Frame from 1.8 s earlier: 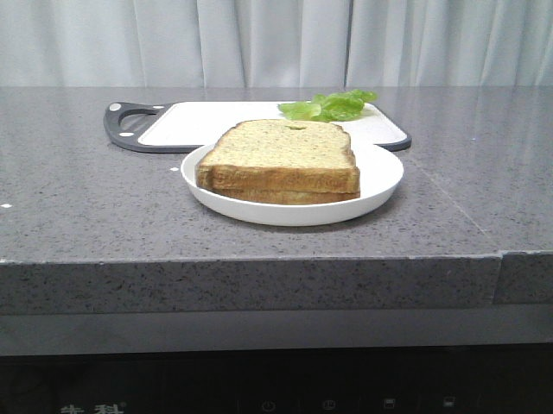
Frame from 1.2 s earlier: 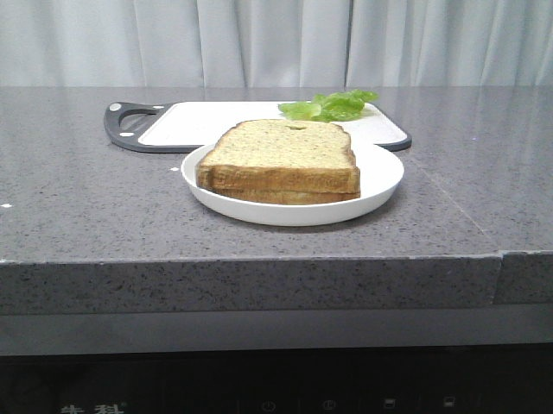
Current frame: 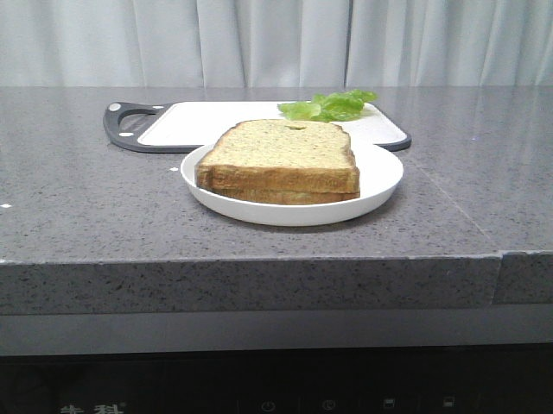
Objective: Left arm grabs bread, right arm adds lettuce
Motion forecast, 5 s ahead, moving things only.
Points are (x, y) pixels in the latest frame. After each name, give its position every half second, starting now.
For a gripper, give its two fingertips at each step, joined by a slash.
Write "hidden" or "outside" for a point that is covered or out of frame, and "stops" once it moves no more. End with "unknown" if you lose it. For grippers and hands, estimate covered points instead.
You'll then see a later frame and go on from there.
thick bread slice: (281, 155) (281, 155) (281, 155) (281, 155) (285, 155) (289, 155) (289, 148) (253, 53) (112, 33) (15, 34) (0, 38)
left gripper: outside outside (2, 38)/(100, 18) (202, 120)/(294, 112) (224, 138)/(282, 128) (245, 155)/(270, 143) (247, 145)/(265, 132) outside outside outside outside
right gripper: outside outside outside outside outside outside outside outside outside (500, 22)/(509, 34) (421, 60)/(443, 57)

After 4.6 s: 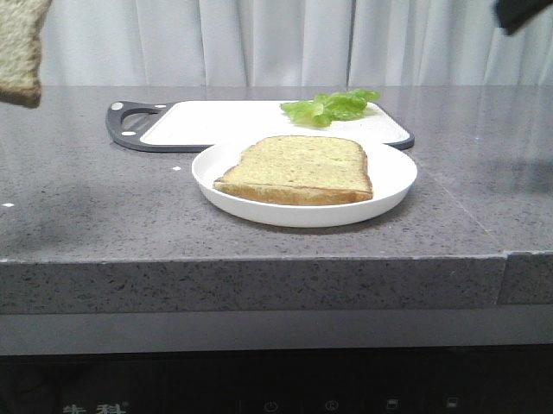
thick bread slice: (0, 34) (0, 39) (0, 41) (0, 41) (0, 41) (0, 41) (0, 41) (0, 41) (0, 41) (0, 39) (62, 17)
green lettuce leaf: (329, 107) (329, 107) (328, 107) (324, 106) (314, 98) (299, 87) (290, 115) (288, 139) (288, 145) stops
right gripper: (500, 22)/(509, 34) (404, 69)/(428, 62) (348, 96)/(376, 85) (349, 97)/(363, 99) (346, 95)/(355, 103) (341, 91)/(349, 101) (333, 118)/(341, 131) (327, 134)/(353, 136) (342, 83)/(371, 78) (371, 6)/(394, 0) outside

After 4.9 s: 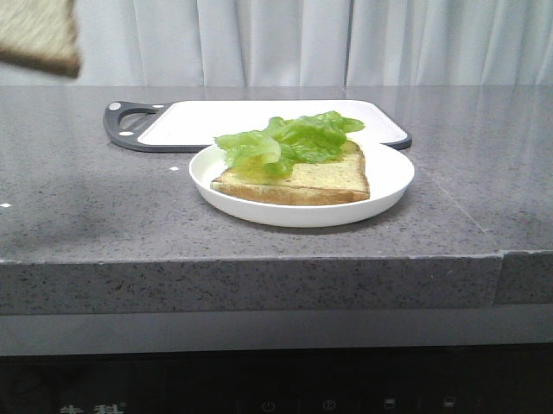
thick bread slice: (0, 22) (289, 0) (311, 67) (315, 96) (320, 124) stops
left gripper: outside outside (264, 66)/(281, 46) (247, 86)/(278, 52) (229, 107)/(276, 59) outside outside outside outside outside outside

